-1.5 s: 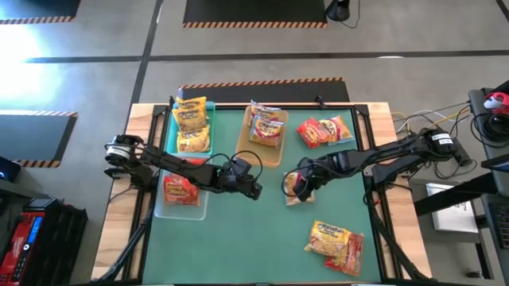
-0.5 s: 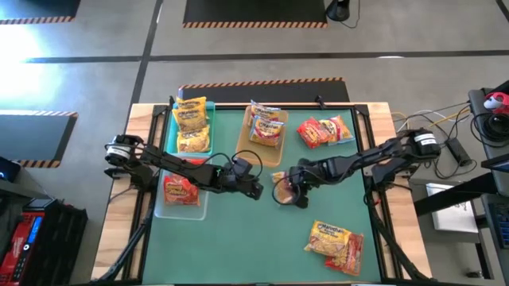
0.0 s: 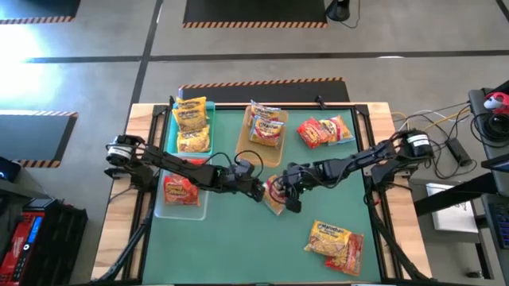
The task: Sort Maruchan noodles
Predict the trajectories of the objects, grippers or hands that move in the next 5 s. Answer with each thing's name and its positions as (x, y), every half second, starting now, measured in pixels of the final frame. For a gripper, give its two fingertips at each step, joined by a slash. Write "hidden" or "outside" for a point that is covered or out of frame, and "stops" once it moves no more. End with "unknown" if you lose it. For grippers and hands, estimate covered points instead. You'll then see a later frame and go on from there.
robot's left gripper: (260, 181)/(262, 183) (268, 194)/(270, 195) (266, 197)/(269, 197) (263, 198)/(266, 198) (274, 199)/(277, 200) (271, 202)/(274, 203) (270, 201)/(273, 202) (269, 201)/(272, 202) (268, 201)/(271, 201) (269, 199)/(272, 199) (264, 200)/(267, 202)
robot's right gripper: (278, 195)/(278, 191) (281, 192)/(282, 189) (283, 193)/(285, 189) (289, 189)/(292, 183) (293, 186)/(296, 180) (292, 191)/(294, 185) (285, 189)/(290, 180) (277, 190)/(282, 181) (275, 191)/(280, 183) stops

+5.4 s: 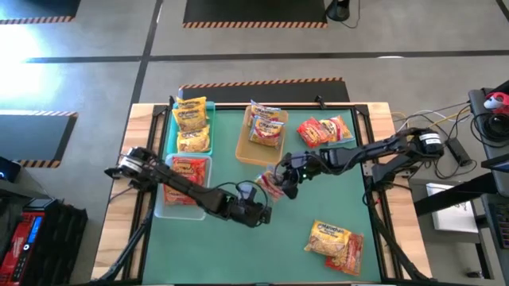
white and pink noodle packet: (270, 184) (267, 149) (263, 135) (262, 136) (262, 137) (262, 148) stops
yellow noodle packet: (328, 239) (328, 239) (328, 239) (328, 239) (328, 239) (328, 239) (328, 239) (328, 239) (326, 238) (317, 233) (299, 220)
robot's left gripper: (262, 208)/(266, 209) (262, 206)/(265, 206) (261, 201)/(265, 202) (261, 201)/(265, 201) (261, 201)/(265, 201) (261, 201)/(264, 202) (259, 206)/(262, 208) (257, 213)/(259, 216) stops
robot's right gripper: (275, 183)/(277, 179) (273, 153)/(275, 149) (270, 138)/(271, 133) (268, 143)/(270, 138) (271, 134)/(274, 127) (278, 134)/(281, 127) (296, 179)/(300, 174) (331, 241)/(332, 235) (347, 257)/(348, 250) (331, 246)/(332, 238) (297, 219)/(298, 211)

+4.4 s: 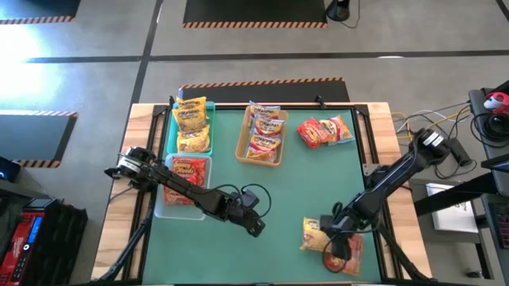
yellow noodle packet: (321, 236) (303, 223) (285, 209) (267, 196) (266, 196) (266, 196) (270, 199) (279, 204) (279, 197) (276, 193) (274, 192)
robot's left gripper: (256, 214)/(259, 217) (256, 215)/(259, 218) (255, 217)/(257, 220) (258, 202)/(262, 203) (249, 194)/(253, 195) (245, 190)/(248, 193) (246, 189)/(249, 192) (265, 188)/(268, 190) (271, 190)/(276, 194) stops
robot's right gripper: (336, 251)/(336, 242) (305, 223)/(306, 215) (276, 210)/(277, 204) (279, 199)/(281, 193) (274, 195)/(278, 191) (269, 199)/(273, 197) (271, 208)/(275, 205) (282, 209)/(285, 204) (280, 202)/(283, 197) stops

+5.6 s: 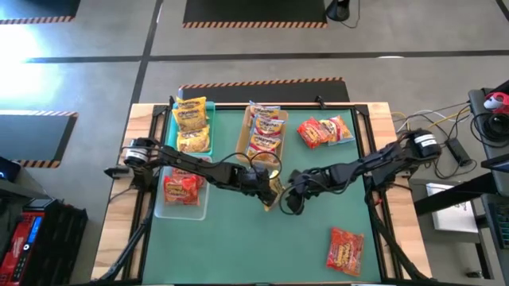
yellow noodle packet: (273, 191) (271, 173) (251, 137) (227, 122) (195, 118) (187, 121) (186, 121) (185, 123) stops
robot's left gripper: (265, 188)/(269, 191) (266, 175)/(270, 178) (247, 142)/(252, 144) (223, 125)/(229, 127) (200, 120)/(205, 122) (195, 125)/(200, 125) (188, 127)/(193, 126) (177, 122)/(188, 121) (176, 117)/(188, 116) (216, 126)/(225, 125) (243, 132)/(251, 133)
robot's right gripper: (286, 199)/(288, 194) (293, 194)/(295, 189) (294, 191)/(297, 186) (289, 179)/(292, 175) (289, 174)/(293, 170) (289, 173)/(293, 169) (289, 173)/(293, 169) (289, 173)/(293, 169) (290, 173)/(294, 169) (301, 159)/(305, 155) (311, 153)/(316, 149)

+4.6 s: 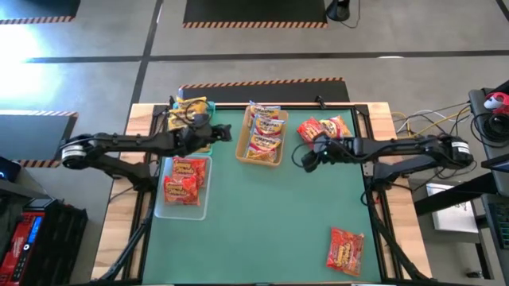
red noodle packet: (313, 133) (313, 133) (313, 133) (312, 135) (308, 144) (303, 153) (301, 154) (300, 157) (298, 168) (291, 178) (285, 188)
robot's left gripper: (221, 126)/(229, 126) (250, 135)/(258, 137) (259, 140)/(268, 143) (260, 142)/(269, 145) (261, 146)/(270, 149) (261, 145)/(269, 148) (261, 146)/(269, 149) (261, 149)/(270, 153) (262, 151)/(270, 155) (262, 151)/(270, 155) (259, 155)/(268, 159)
robot's right gripper: (305, 155)/(310, 152) (312, 158)/(316, 155) (315, 139)/(320, 138) (311, 132)/(316, 128) (310, 142)/(314, 138) (298, 156)/(303, 153) (302, 162)/(301, 156) (301, 160)/(300, 154) (297, 172)/(300, 167) (283, 192)/(284, 187) (284, 191)/(284, 185)

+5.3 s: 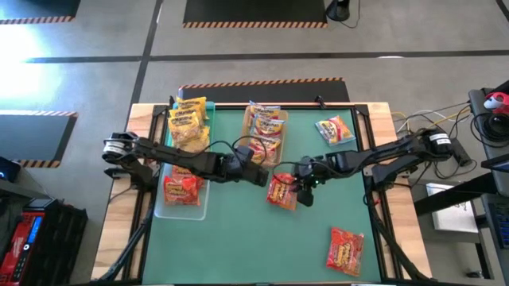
red noodle packet: (282, 191) (283, 191) (288, 191) (289, 188) (288, 187) (289, 187) (289, 186) (289, 186) (275, 183) (261, 181) (247, 178)
robot's left gripper: (255, 164)/(264, 168) (255, 177)/(264, 180) (267, 184)/(276, 187) (270, 184)/(278, 186) (269, 182)/(279, 185) (276, 183)/(286, 185) (280, 184)/(289, 186) (282, 185)/(287, 186) (284, 188)/(286, 189) (277, 180)/(279, 180) (247, 176)/(248, 177)
robot's right gripper: (290, 190)/(291, 184) (294, 193)/(295, 187) (296, 192)/(297, 186) (297, 188)/(299, 182) (296, 188)/(298, 182) (300, 188)/(301, 183) (298, 188)/(300, 182) (298, 188)/(300, 182) (302, 192)/(304, 187) (308, 192)/(309, 187) (307, 192)/(309, 186)

